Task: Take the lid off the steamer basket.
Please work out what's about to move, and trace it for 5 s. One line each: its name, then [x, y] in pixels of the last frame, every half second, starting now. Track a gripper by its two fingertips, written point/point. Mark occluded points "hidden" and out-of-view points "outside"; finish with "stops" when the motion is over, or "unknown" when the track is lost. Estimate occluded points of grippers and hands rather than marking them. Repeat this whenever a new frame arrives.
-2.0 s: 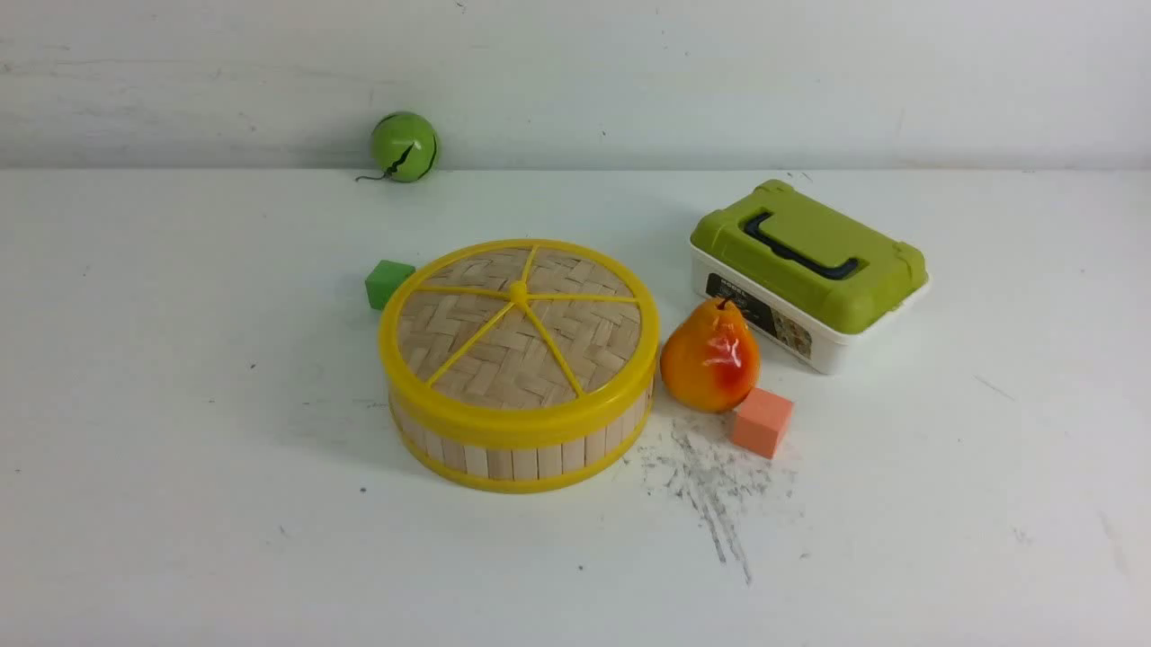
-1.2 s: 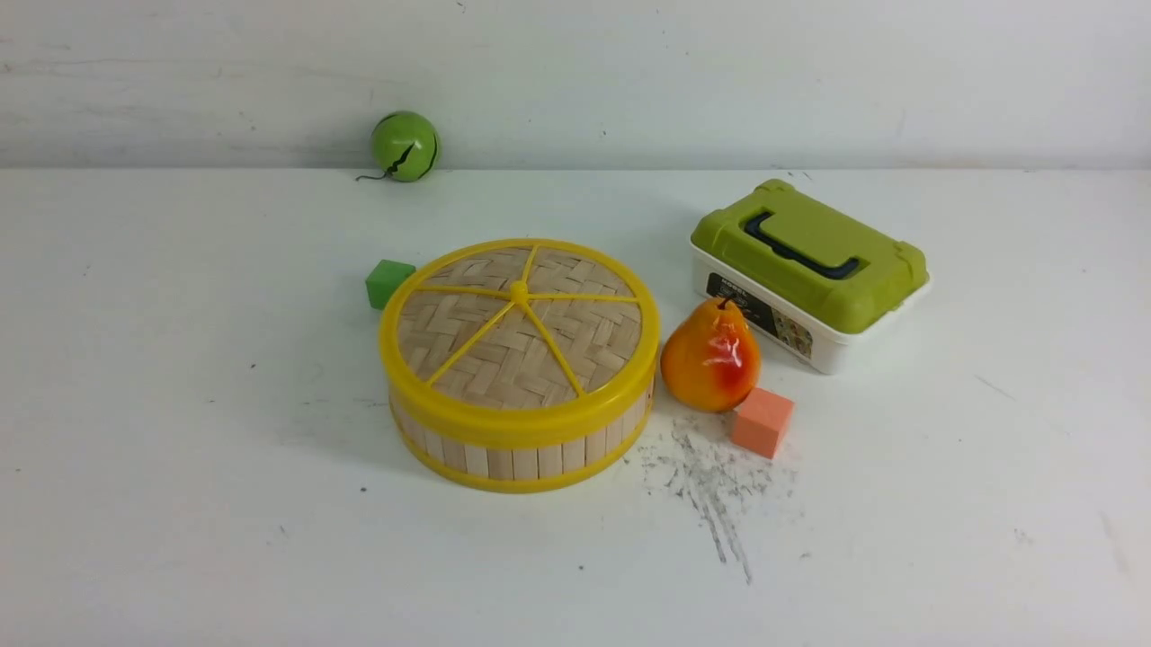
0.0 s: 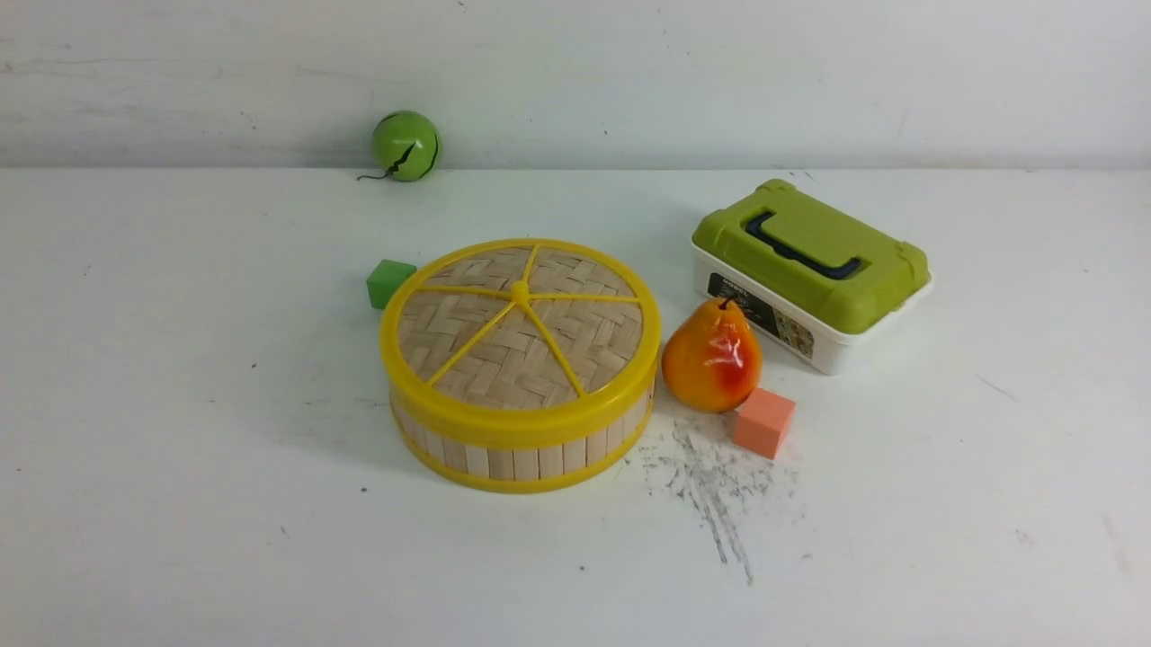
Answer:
woven steamer lid with yellow rim: [520, 331] [520, 331] [520, 331] [520, 331] [520, 331] [520, 331] [521, 331] [527, 309] [166, 99] [174, 276] [220, 408]
robot's left gripper: outside outside outside [349, 321]/[349, 321] [516, 251]/[516, 251] [509, 253]/[545, 267] [506, 275]/[547, 291] [518, 268]/[532, 273] outside [157, 316]/[175, 314] [196, 374]/[225, 369]

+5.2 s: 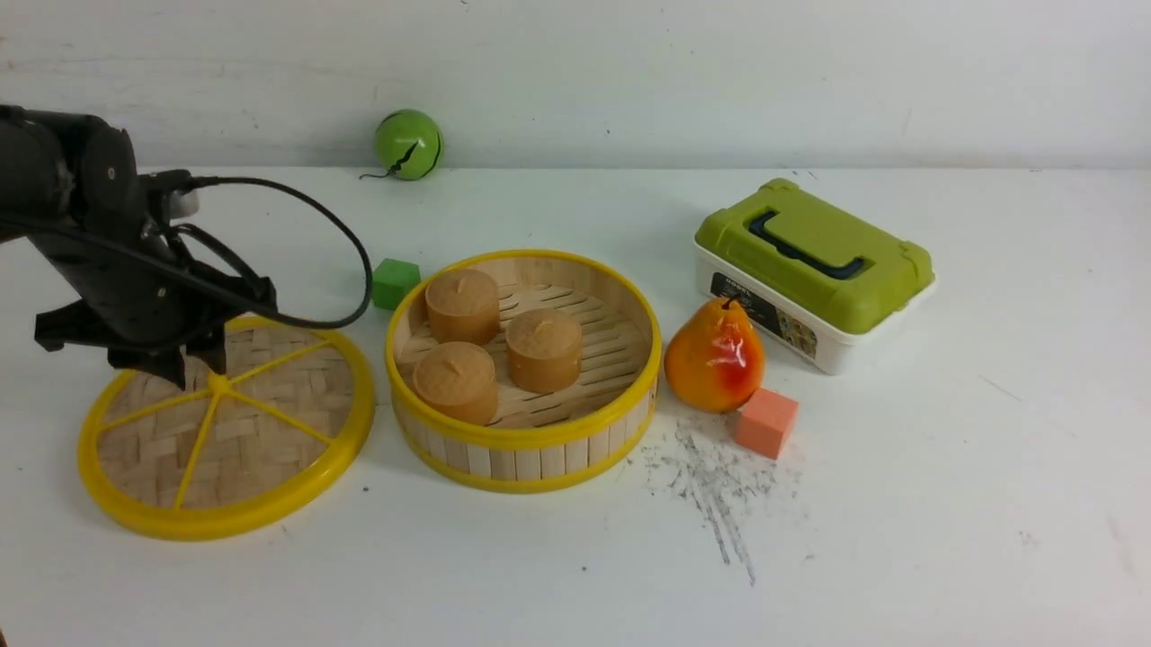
robot's left gripper: [184, 370]/[222, 364] outside outside outside outside outside outside stops

